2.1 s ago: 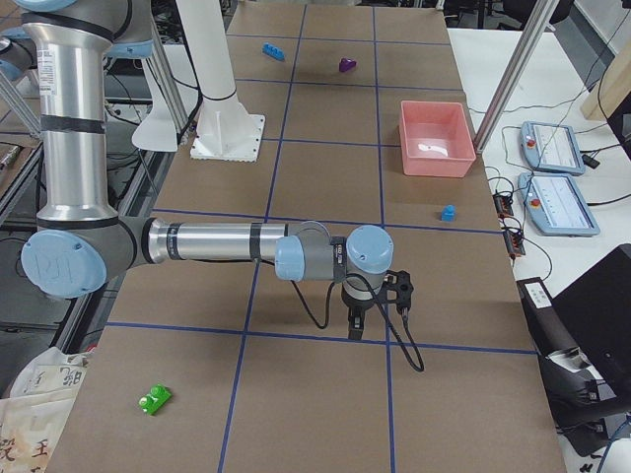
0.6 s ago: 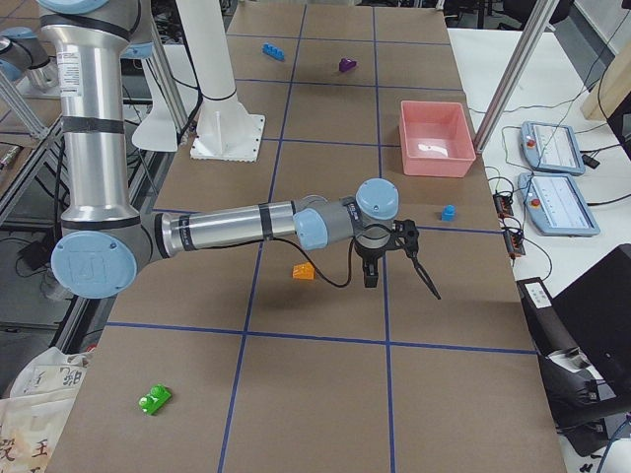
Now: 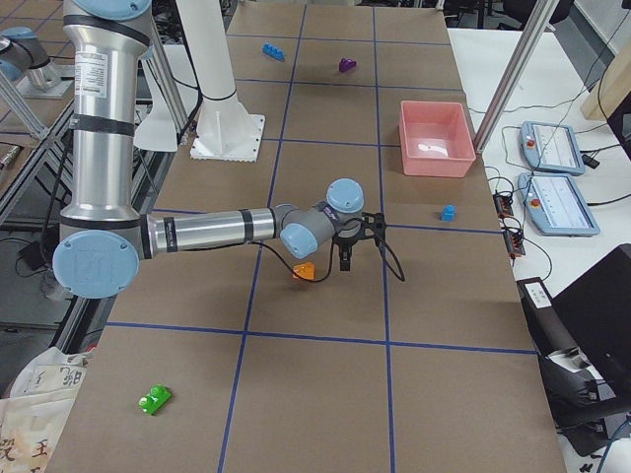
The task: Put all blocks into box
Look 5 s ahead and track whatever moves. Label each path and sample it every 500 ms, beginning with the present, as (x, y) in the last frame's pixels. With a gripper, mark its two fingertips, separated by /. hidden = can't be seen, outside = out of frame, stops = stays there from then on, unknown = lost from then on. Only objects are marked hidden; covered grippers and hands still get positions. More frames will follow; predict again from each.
orange block: (304, 271) (304, 271) (304, 271) (304, 271) (312, 266) (333, 233) (355, 194) (374, 160) (388, 135) (401, 117) (418, 115)
robot's left gripper: outside outside outside outside outside (363, 10)/(366, 16) (357, 26)/(365, 33) (350, 41)/(360, 49) (344, 55)/(354, 64) (340, 59)/(350, 68) (342, 64)/(347, 70)
robot's right gripper: (348, 239)/(347, 266) (324, 246)/(323, 272) (309, 253)/(309, 279) (305, 261)/(305, 280) (313, 263)/(313, 273) (328, 242)/(326, 253) (358, 195)/(356, 205) (379, 150)/(377, 158) (393, 126)/(392, 135) (404, 112)/(402, 119) (414, 103)/(413, 110)

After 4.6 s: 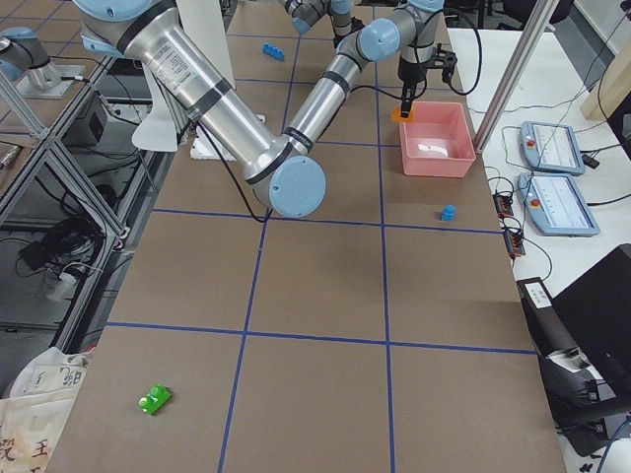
orange block: (402, 114) (420, 115) (438, 116) (443, 124) (437, 139) (430, 154) (430, 154) hidden hidden hidden hidden
purple block: hidden hidden (346, 59) (355, 53) (373, 40) (391, 28) (410, 38) (423, 67) (435, 97) (432, 114) (429, 130)
robot's left gripper: (340, 60)/(350, 69) (342, 65)/(347, 69) (341, 64)/(345, 67) (348, 58)/(351, 61) (367, 45)/(372, 47) (387, 32)/(392, 34) (406, 42)/(413, 43) (422, 80)/(429, 81) (431, 100)/(438, 102) (428, 113)/(434, 115) (423, 110)/(438, 115)
robot's right gripper: (405, 110)/(404, 118) (415, 102)/(415, 109) (437, 104)/(437, 111) (450, 119)/(451, 126) (438, 137)/(439, 144) (439, 127)/(442, 142) (451, 113)/(455, 131) (459, 154)/(469, 173) (455, 189)/(465, 209) (444, 207)/(453, 224) (444, 204)/(452, 221)

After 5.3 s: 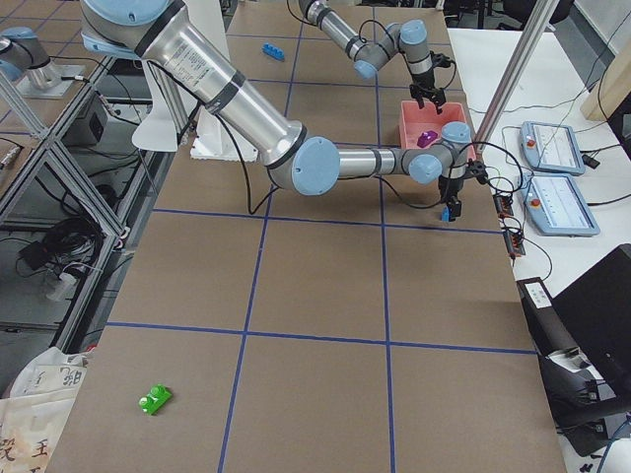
small blue block: (448, 213) (448, 214) (448, 215) (460, 203) (459, 173) (452, 135) (443, 126) (437, 134) (432, 143) stops
robot's left gripper: (422, 109)/(438, 115) (422, 102)/(437, 109) (410, 71)/(422, 80) (390, 47)/(397, 58) (373, 32)/(375, 44) (355, 21)/(353, 34) (342, 17)/(338, 29) (324, 15)/(319, 25) (308, 18)/(303, 27) (295, 27)/(291, 35) (288, 38)/(284, 46)
robot's right gripper: (444, 204)/(451, 221) (440, 208)/(446, 222) (441, 212)/(445, 221) (452, 204)/(454, 210) (458, 163)/(460, 171) (446, 127)/(447, 134) (438, 124)/(438, 130) (438, 115)/(439, 130) (430, 105)/(430, 122) (415, 127)/(416, 145) (398, 154)/(401, 173)

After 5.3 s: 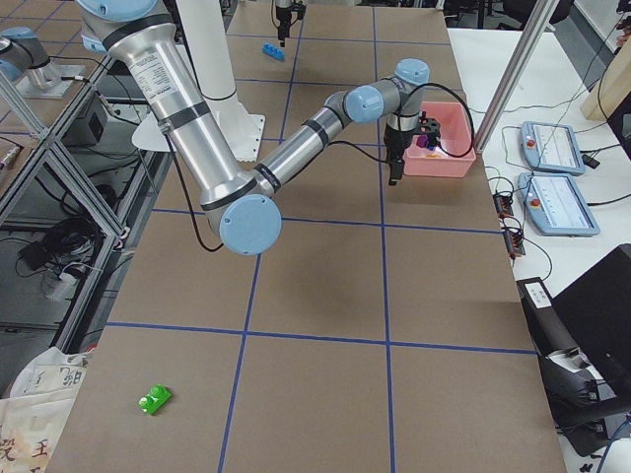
long blue block: (273, 51) (273, 51) (273, 51) (273, 51) (273, 52) (275, 52) (280, 52) (286, 51) (303, 51) (329, 50) (359, 58)
robot's left gripper: (287, 40)/(282, 49) (284, 43)/(279, 51) (282, 44)/(276, 53) (279, 46)/(273, 55) (277, 51)/(272, 56) (275, 52)/(273, 54) (273, 44)/(271, 46) (280, 51)/(279, 52) (304, 53)/(303, 53) (330, 50)/(331, 50) (354, 54)/(356, 53)
robot's right gripper: (389, 165)/(392, 185) (375, 183)/(380, 204) (360, 209)/(368, 231) (339, 227)/(346, 252) (329, 236)/(337, 263) (322, 244)/(330, 273) (309, 258)/(317, 288) (301, 271)/(308, 302) (290, 288)/(297, 319) (255, 323)/(263, 355) (212, 338)/(221, 370)

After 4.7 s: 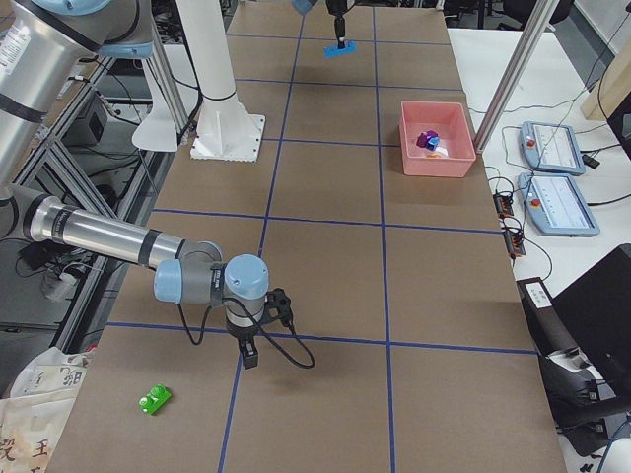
long blue block: (340, 49) (373, 64) (406, 78) (431, 95) (428, 117) (425, 139) (423, 145) stops
robot's left gripper: (341, 51)/(342, 51) (363, 55)/(365, 54) (400, 65)/(404, 63) (437, 97)/(442, 96) (436, 115)/(441, 114) (430, 119)/(437, 119) (425, 116)/(440, 115) (426, 115)/(440, 114) (424, 116)/(439, 115) (421, 119)/(435, 117) (419, 120)/(433, 118)
robot's right gripper: (237, 330)/(246, 363) (196, 343)/(206, 376) (173, 364)/(182, 398) (170, 370)/(179, 404) (168, 374)/(177, 408) (165, 379)/(174, 413) (157, 379)/(165, 414) (147, 384)/(155, 419) (153, 387)/(159, 415) (161, 400)/(164, 413) (166, 398)/(170, 410)

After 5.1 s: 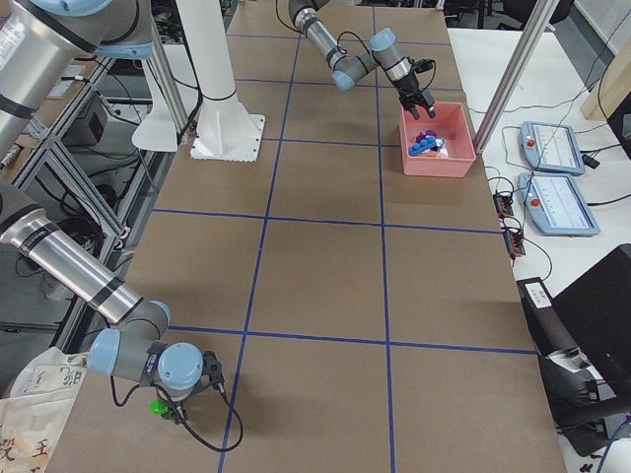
green block: (164, 405) (186, 396) (224, 366) (294, 298) (364, 230) (417, 175) (426, 152) (434, 129) (431, 134) (422, 152) (422, 152)
robot's left gripper: (419, 120)/(432, 119) (416, 123)/(430, 121) (413, 122)/(427, 121) (410, 117)/(423, 115) (416, 90)/(429, 88) (422, 53)/(433, 58) (414, 33)/(419, 45) (402, 26)/(403, 39) (396, 24)/(395, 38) (391, 12)/(388, 25) outside/(379, 11)
robot's right gripper: (169, 396)/(173, 408) (182, 386)/(186, 398) (230, 376)/(234, 389) (330, 333)/(336, 346) (402, 238)/(407, 249) (422, 157)/(426, 165) (437, 124)/(440, 132) (445, 116)/(447, 123) (443, 111)/(447, 124) (437, 106)/(444, 123) (424, 161)/(436, 182)

